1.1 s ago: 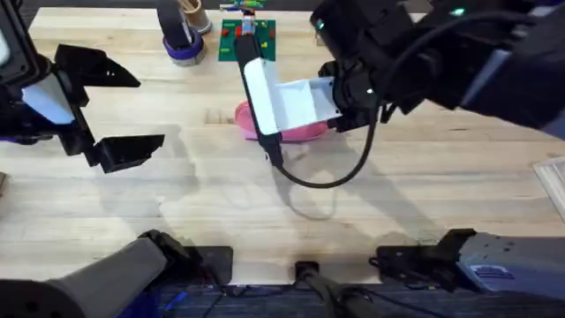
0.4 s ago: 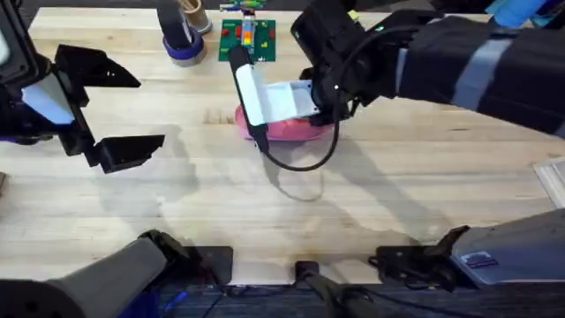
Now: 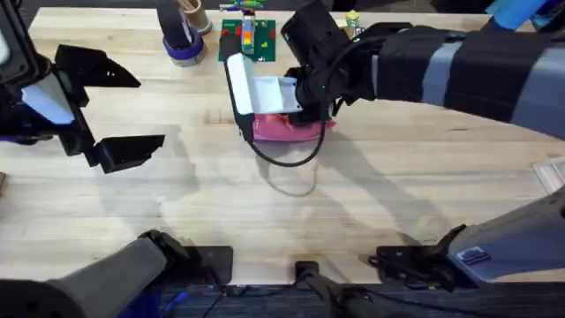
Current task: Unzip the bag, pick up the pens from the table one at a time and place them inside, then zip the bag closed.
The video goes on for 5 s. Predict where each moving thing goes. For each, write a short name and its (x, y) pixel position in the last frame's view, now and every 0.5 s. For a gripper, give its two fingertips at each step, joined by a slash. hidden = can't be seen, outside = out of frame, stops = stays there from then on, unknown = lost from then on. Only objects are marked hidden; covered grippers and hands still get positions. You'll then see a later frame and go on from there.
robot's left gripper: (141, 85)/(163, 133) (141, 85)/(163, 133) (141, 85)/(163, 133) (152, 80)/(174, 131) (188, 83)/(198, 138) (208, 97)/(210, 144) (218, 102)/(218, 145) stops
robot's right gripper: (288, 108)/(288, 108) (288, 128)/(284, 89) (287, 128)/(286, 87) (289, 116)/(304, 73) (289, 111)/(325, 84) (265, 119)/(308, 99) (259, 113)/(306, 109) (240, 106)/(287, 119) (230, 110)/(276, 120) (234, 107)/(271, 117) (249, 106)/(265, 111)

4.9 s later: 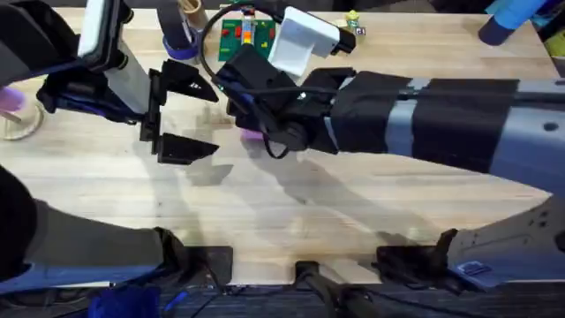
robot's left gripper: (218, 101)/(218, 144) (218, 101)/(218, 144) (218, 101)/(218, 144) (217, 97)/(218, 139) (233, 87)/(238, 124) (250, 95)/(252, 128) (251, 110)/(251, 111) stops
robot's right gripper: (246, 106)/(267, 112) (259, 108)/(259, 108) (258, 100)/(258, 100) (253, 94)/(253, 94) (252, 94)/(252, 94) (252, 94)/(252, 94) (252, 94)/(252, 94) (283, 104)/(283, 104) (346, 85)/(346, 85) (353, 90)/(353, 90) (346, 100)/(362, 105)

